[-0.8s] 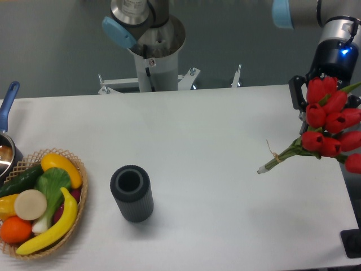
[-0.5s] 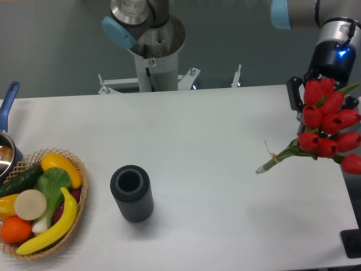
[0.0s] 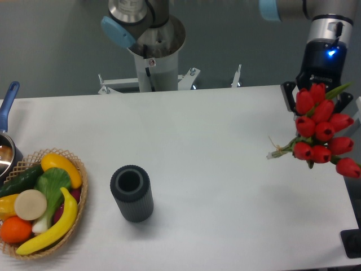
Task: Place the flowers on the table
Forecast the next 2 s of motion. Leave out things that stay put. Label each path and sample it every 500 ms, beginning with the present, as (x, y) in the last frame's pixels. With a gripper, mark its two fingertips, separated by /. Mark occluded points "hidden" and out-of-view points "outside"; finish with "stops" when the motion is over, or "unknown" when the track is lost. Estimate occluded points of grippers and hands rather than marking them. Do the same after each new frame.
red tulip bouquet: (319, 130) (288, 160) (258, 186) (239, 196) (234, 200)
gripper: (313, 138)/(299, 135) (296, 152)/(283, 151) (265, 175)/(254, 173) (245, 190)/(235, 187) (255, 194)/(225, 184)

